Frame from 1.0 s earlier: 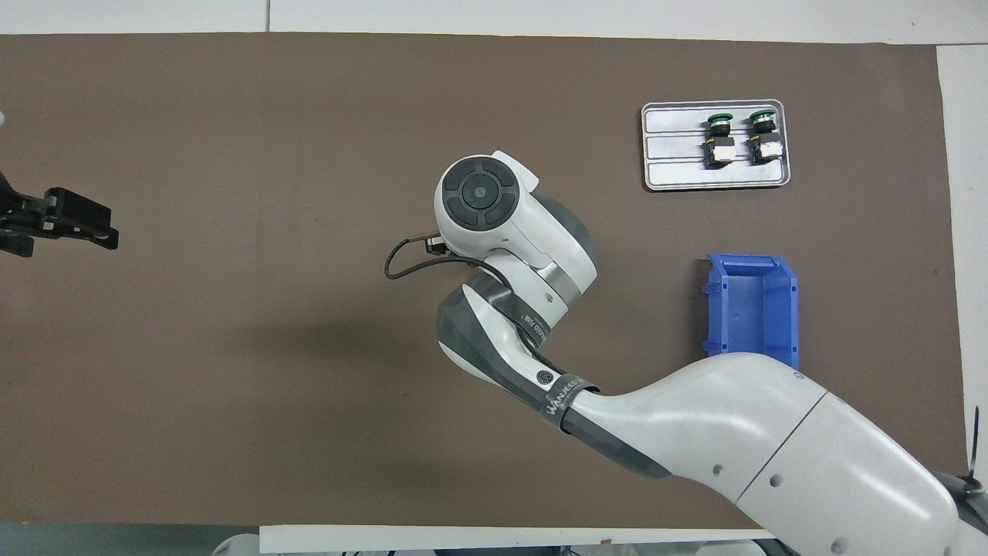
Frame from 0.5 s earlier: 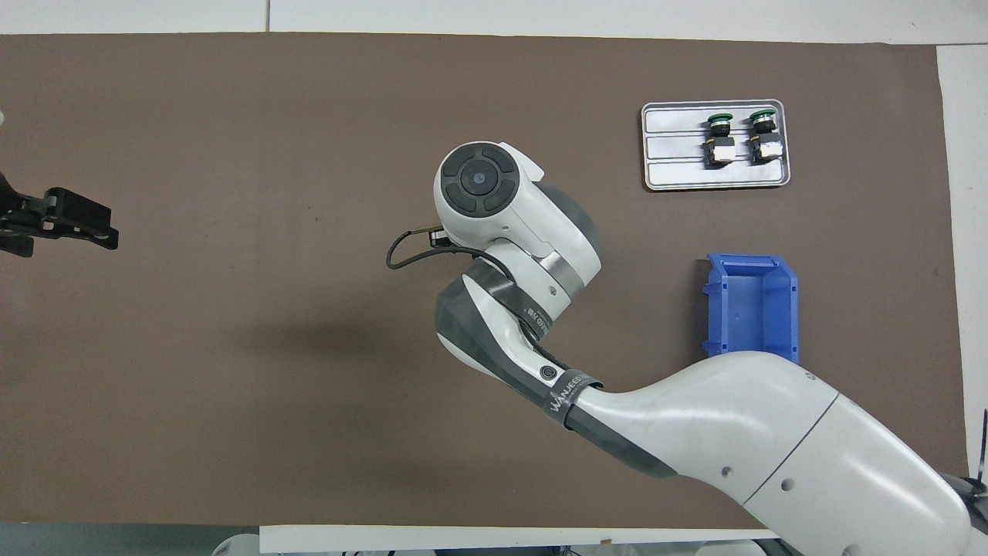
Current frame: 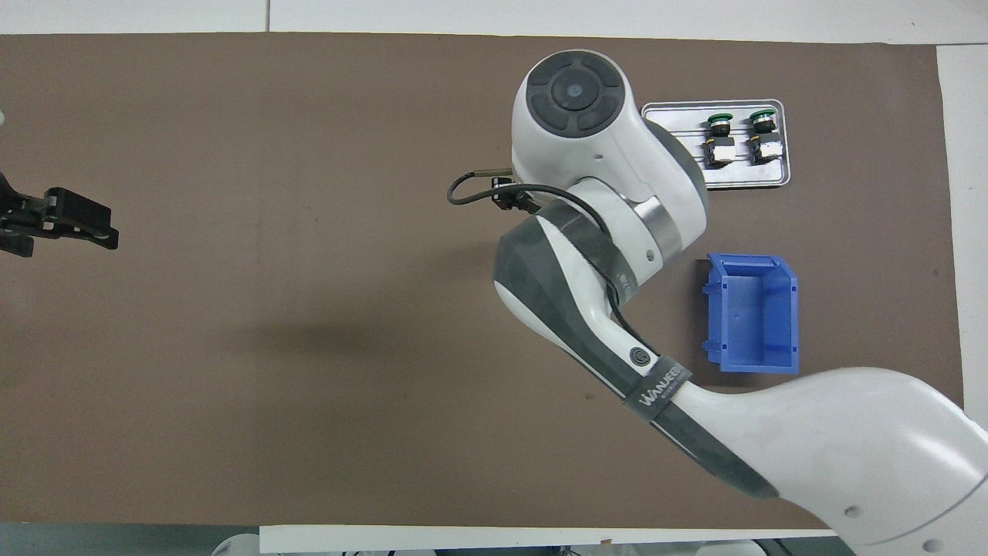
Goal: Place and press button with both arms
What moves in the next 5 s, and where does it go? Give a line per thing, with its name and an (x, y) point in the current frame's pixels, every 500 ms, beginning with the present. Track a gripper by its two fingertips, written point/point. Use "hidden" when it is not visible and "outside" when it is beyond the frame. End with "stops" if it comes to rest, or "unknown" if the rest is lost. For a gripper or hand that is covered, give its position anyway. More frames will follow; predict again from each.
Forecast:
robot's right gripper: (565, 205)/(539, 205) (670, 199)/(642, 201) (752, 239)/(721, 246) (806, 271)/(774, 273) (800, 290)/(771, 292) (802, 299)/(775, 303) (804, 302)/(777, 306) (788, 288)/(763, 292) (783, 278)/(758, 282) (770, 288)/(747, 291) (767, 292)/(744, 295)

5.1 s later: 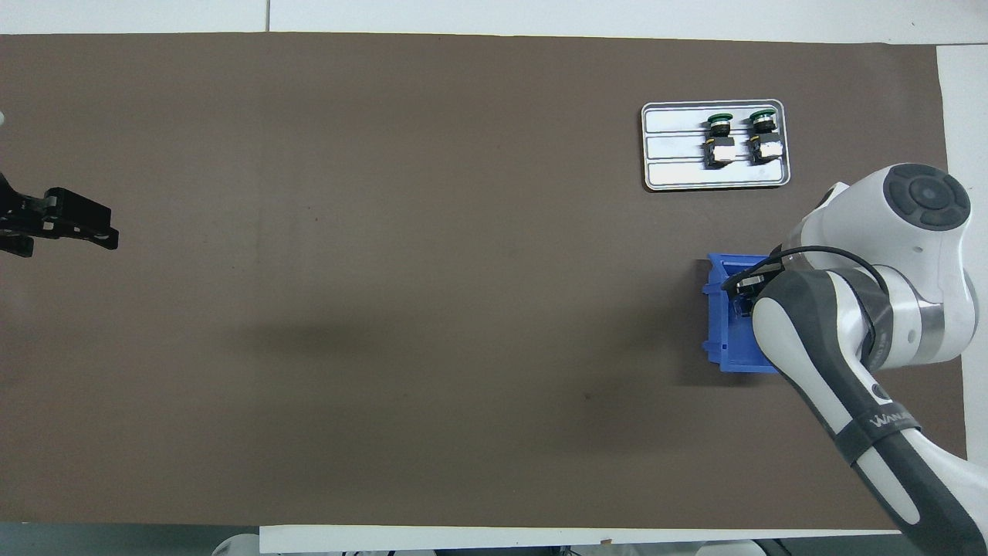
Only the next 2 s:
robot's right gripper: (766, 293)/(743, 296) (774, 292)/(733, 298) (778, 290)/(731, 297) (805, 280)/(754, 287) (855, 240)/(783, 250)

